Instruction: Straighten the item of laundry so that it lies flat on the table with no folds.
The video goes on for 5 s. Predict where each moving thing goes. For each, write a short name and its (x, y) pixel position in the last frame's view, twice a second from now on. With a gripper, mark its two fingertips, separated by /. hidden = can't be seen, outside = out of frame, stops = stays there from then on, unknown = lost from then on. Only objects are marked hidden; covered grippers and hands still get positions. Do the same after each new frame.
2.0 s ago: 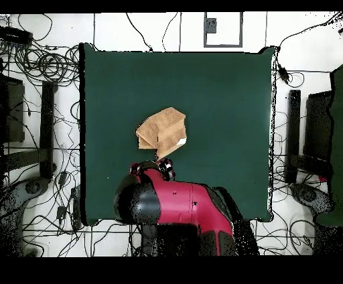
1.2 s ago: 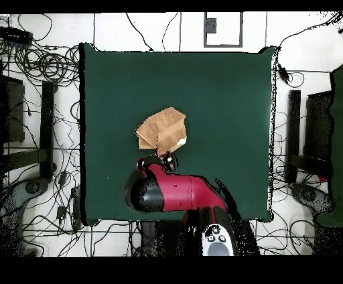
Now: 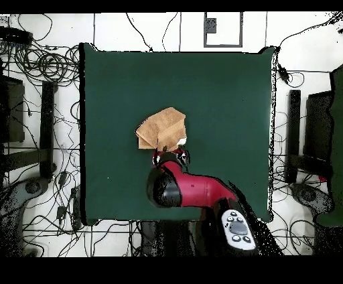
gripper: (169, 146)/(180, 145) (177, 139)/(188, 139) (171, 139)/(181, 140) (164, 142)/(174, 142) (158, 151)/(168, 152) (151, 158)/(162, 158) (155, 156)/(166, 156) (159, 158)/(170, 158) (164, 157)/(174, 158) (161, 155)/(171, 156) (155, 153)/(165, 154)

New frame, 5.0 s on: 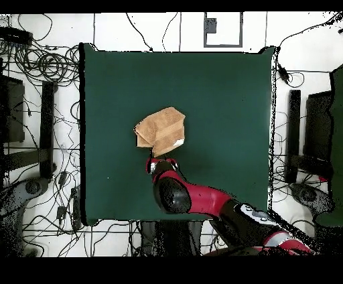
tan towel: (161, 131) (160, 131) (160, 131) (160, 131) (159, 130) (159, 130) (162, 132) (165, 145) (167, 146) (168, 144) (171, 145)
gripper: (154, 153)/(164, 153) (148, 151)/(158, 152) (147, 151)/(157, 151) (147, 152)/(152, 152) (150, 152)/(150, 152) (148, 150)/(148, 150) (159, 157)/(159, 157) (166, 174)/(166, 174) (171, 174)/(171, 174) (174, 170)/(174, 170) (183, 170)/(183, 170)

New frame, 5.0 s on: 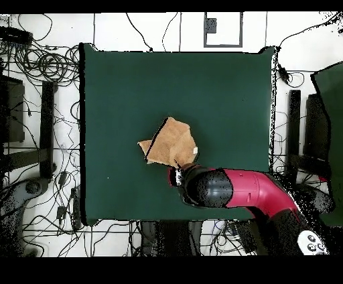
tan towel: (171, 145) (176, 144) (178, 144) (185, 144) (187, 145) (188, 143) (187, 138) (182, 132) (174, 126) (177, 128) (188, 127)
gripper: (184, 170)/(184, 170) (194, 169)/(194, 169) (202, 170)/(202, 170) (211, 171)/(211, 171) (215, 171)/(215, 171) (214, 169)/(214, 169) (212, 160)/(212, 160) (208, 144)/(208, 144) (199, 128)/(199, 128) (208, 124)/(208, 124) (228, 118)/(228, 118)

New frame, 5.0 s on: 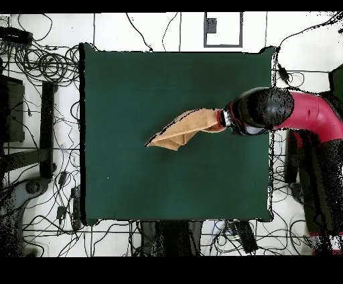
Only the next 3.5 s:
tan towel: (188, 127) (186, 124) (187, 126) (196, 126) (202, 117) (201, 111) (199, 108) (199, 107)
gripper: (228, 118)/(228, 118) (218, 100)/(218, 100) (207, 97)/(207, 97) (226, 100)/(226, 100) (235, 93)/(235, 93) (230, 86)/(230, 86) (225, 74)/(225, 74) (233, 88)/(233, 88)

